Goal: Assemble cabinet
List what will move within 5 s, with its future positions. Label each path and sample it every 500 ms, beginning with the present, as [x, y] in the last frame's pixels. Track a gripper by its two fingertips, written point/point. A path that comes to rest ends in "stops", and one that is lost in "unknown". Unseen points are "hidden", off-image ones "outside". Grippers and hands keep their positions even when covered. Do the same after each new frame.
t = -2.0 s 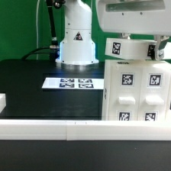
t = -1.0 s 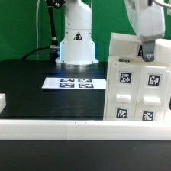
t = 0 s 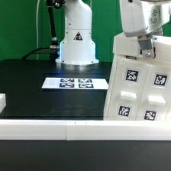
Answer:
white cabinet top: [147, 50] [141, 49] [137, 49] stops
white cabinet body with doors: [142, 94] [137, 94] [134, 94] stops
gripper: [157, 52]/[151, 58] [159, 52]/[152, 60] [161, 34]/[156, 38] [154, 36]/[162, 42] [145, 34]/outside [134, 36]/outside [131, 37]/outside [133, 37]/[167, 31] [131, 46]/[153, 39] [127, 54]/[151, 48] [130, 53]/[148, 49]

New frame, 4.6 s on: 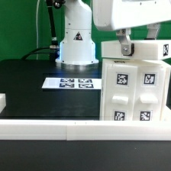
white cabinet top: [138, 50] [138, 50] [141, 51] [143, 51] [142, 51] [142, 52] [143, 52] [142, 52] stops
white cabinet body with doors: [135, 94] [134, 94] [136, 94] [137, 94] [139, 94] [140, 94] stops
gripper: [130, 53]/[149, 48] [129, 53]/[148, 49] [125, 53]/[152, 49] [126, 53]/[157, 52] [127, 53]/[156, 52] [131, 53]/[152, 53] [140, 52]/[146, 53] [144, 52]/[139, 55] [149, 46]/[144, 48] [155, 35]/[152, 32] [141, 34]/[168, 27]

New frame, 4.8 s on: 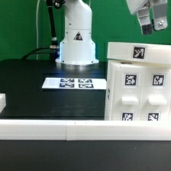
gripper: [147, 34]/[162, 29] [137, 35]/[169, 26] [130, 35]/outside [129, 39]/outside [131, 42]/[163, 39] [139, 48]/[155, 44] [139, 53]/[151, 50] [137, 52]/[152, 50] [131, 52]/[156, 51] [129, 52]/[160, 51] [129, 52]/[160, 52]

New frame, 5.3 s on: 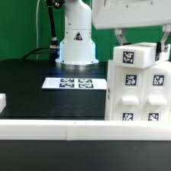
gripper: [130, 53]/[159, 52] [134, 53]/[155, 52] [141, 52]/[149, 53] [144, 52]/[144, 53] [147, 47]/[149, 48] [149, 39]/[154, 35] [135, 38]/[169, 31] [129, 40]/outside [130, 40]/outside [129, 40]/[166, 37] [132, 41]/[153, 39]

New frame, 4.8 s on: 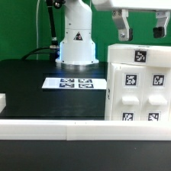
gripper: [129, 40]/[159, 38] [140, 43]/[149, 42] [145, 50]/[155, 48] [141, 55]/[154, 52] [141, 54]/[152, 52] [135, 54]/[156, 52] [129, 54]/[159, 53] [128, 55]/[160, 53] [127, 55]/[157, 53] [130, 55]/[151, 52] [135, 55]/[146, 52]

